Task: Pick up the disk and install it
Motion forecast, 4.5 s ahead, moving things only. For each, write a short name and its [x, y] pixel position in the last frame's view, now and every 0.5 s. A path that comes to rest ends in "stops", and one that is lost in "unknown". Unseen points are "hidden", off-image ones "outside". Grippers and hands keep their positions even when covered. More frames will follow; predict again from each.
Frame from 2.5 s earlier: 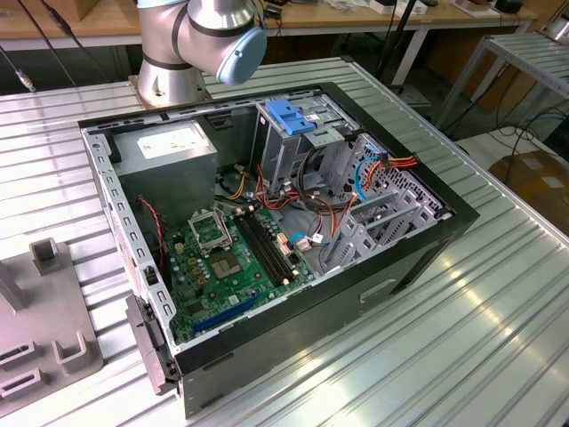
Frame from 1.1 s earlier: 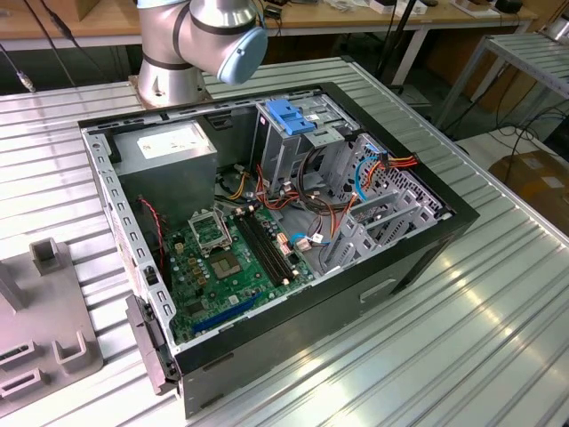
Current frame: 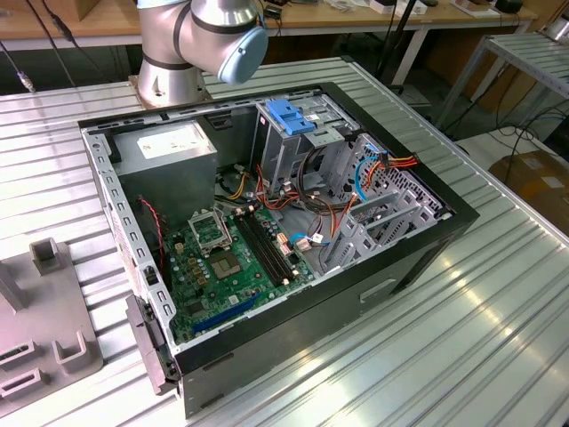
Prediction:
hard disk in blue caddy: hidden hidden hidden hidden hidden hidden [2, 140] [4, 132] [7, 123] [9, 115]

